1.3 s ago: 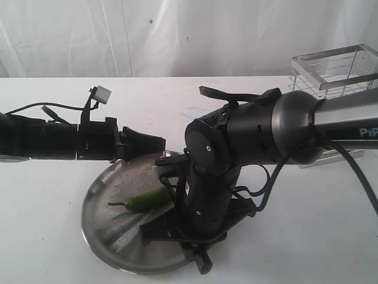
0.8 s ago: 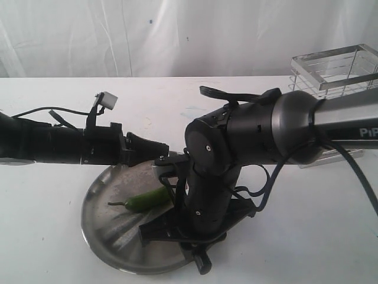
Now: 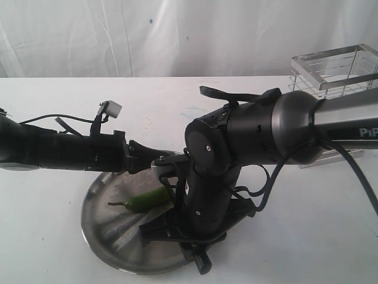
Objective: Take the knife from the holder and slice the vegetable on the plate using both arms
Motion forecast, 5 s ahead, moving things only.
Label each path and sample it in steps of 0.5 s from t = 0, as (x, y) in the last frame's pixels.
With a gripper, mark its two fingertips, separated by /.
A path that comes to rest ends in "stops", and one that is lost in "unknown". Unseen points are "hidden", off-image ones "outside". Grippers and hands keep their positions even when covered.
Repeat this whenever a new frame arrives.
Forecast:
black knife: (184, 212) (181, 214) (177, 216) (174, 218) (173, 218) (172, 219) (172, 222) (179, 235) (190, 233) (195, 221) (196, 233)
green chili pepper: (149, 199) (148, 200) (148, 201) (147, 202) (147, 202) (145, 204) (143, 209) (141, 221) (133, 229) (129, 231) (129, 231)
round steel plate: (154, 212) (153, 212) (153, 212) (152, 212) (152, 212) (151, 214) (149, 216) (146, 220) (142, 223) stops
dark green pepper slice: hidden hidden hidden hidden hidden hidden hidden hidden (261, 171) (266, 162) hidden
robot's left gripper: (170, 160)/(171, 160) (170, 161)/(171, 161) (176, 174)/(177, 174) (170, 186)/(171, 186) (170, 180)/(171, 180) (164, 189)/(165, 189) (161, 193)/(163, 193) (166, 216)/(167, 215) (157, 208)/(159, 208) (158, 184)/(159, 183) (143, 167)/(144, 167)
robot's right gripper: (184, 256)/(195, 253) (184, 256)/(195, 253) (184, 256)/(195, 253) (185, 265)/(196, 262) (184, 266)/(195, 262) (184, 267)/(195, 263) (187, 269)/(197, 265) (201, 280)/(215, 274) (211, 274)/(221, 269) (208, 269)/(218, 264) (211, 276)/(222, 269)

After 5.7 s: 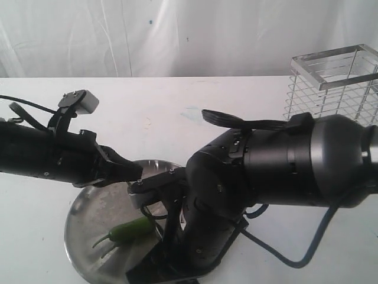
robot's left gripper: (141, 173)/(142, 173) (154, 156)/(155, 156) (151, 174)/(152, 175) (146, 171)/(148, 172) (147, 183)/(148, 183) (147, 184)/(148, 184) (148, 183)/(150, 183) (151, 185)/(152, 185) (151, 184)/(152, 184) (147, 182)/(148, 183) (140, 177)/(141, 177)
robot's right gripper: outside/(183, 278) outside outside outside outside outside outside outside outside outside outside

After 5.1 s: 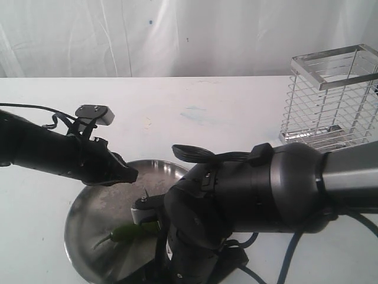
black knife: (169, 248) (166, 244) (166, 246) (168, 247) (167, 247) (167, 248) (167, 248) (167, 249) (166, 254) (172, 262) (176, 262)
green chili pepper: (129, 231) (129, 231) (129, 231) (129, 231) (130, 232) (130, 232) (130, 233) (130, 234) (129, 237) (126, 247) (128, 249)
robot's left gripper: (136, 175)/(138, 175) (133, 172)/(135, 171) (132, 171)/(134, 171) (146, 170)/(148, 170) (153, 170)/(154, 170) (158, 182)/(159, 182) (151, 184)/(153, 184) (153, 204)/(155, 204) (150, 210)/(152, 210) (147, 218)/(149, 217) (149, 219)/(151, 219)

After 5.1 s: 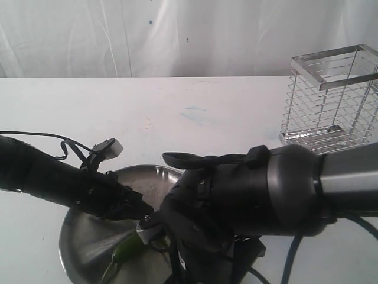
black knife: (177, 262) (179, 259) (176, 237) (207, 210) (236, 207) (252, 187) (223, 180) (204, 162) (191, 151) (191, 168) (178, 179)
robot's left gripper: (150, 217)/(152, 216) (153, 182)/(154, 182) (120, 116)/(122, 116) (57, 166)/(59, 167) (47, 161)/(49, 161) outside (44, 134)/(46, 137) outside (9, 143)/(11, 145) (10, 151)/(13, 153) (10, 151)/(13, 153)
robot's right gripper: outside outside (178, 279)/(189, 273) (213, 233)/(222, 226) (262, 276)/(271, 268) (289, 245)/(297, 237) (238, 231)/(245, 222) (216, 225)/(223, 218) (204, 196)/(211, 190) (197, 204)/(205, 201) (175, 224)/(182, 222)

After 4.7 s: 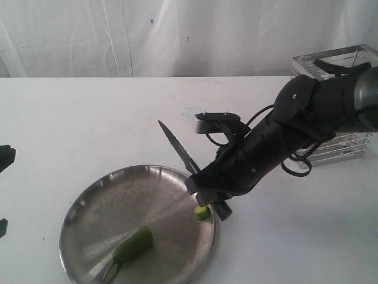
black knife: (193, 169) (168, 186) (157, 210) (148, 230) stops
green chili pepper: (130, 248) (130, 248) (122, 246) (115, 243) (110, 241) (104, 239) stops
robot's right gripper: (195, 205)/(203, 203) (173, 224)/(180, 222) (165, 217)/(182, 213) (171, 187)/(172, 187) (211, 146)/(211, 146) (310, 200)/(310, 200) (340, 185)/(340, 185) outside outside outside outside

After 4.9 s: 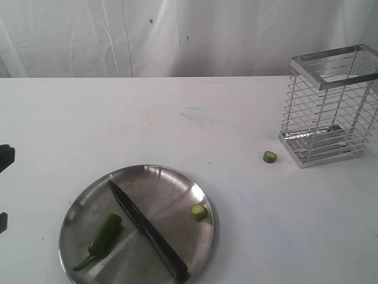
robot's left gripper: (10, 151)/(13, 152) (10, 151)/(13, 152) (10, 151)/(13, 152) (7, 150)/(9, 151) outside outside outside outside outside outside outside

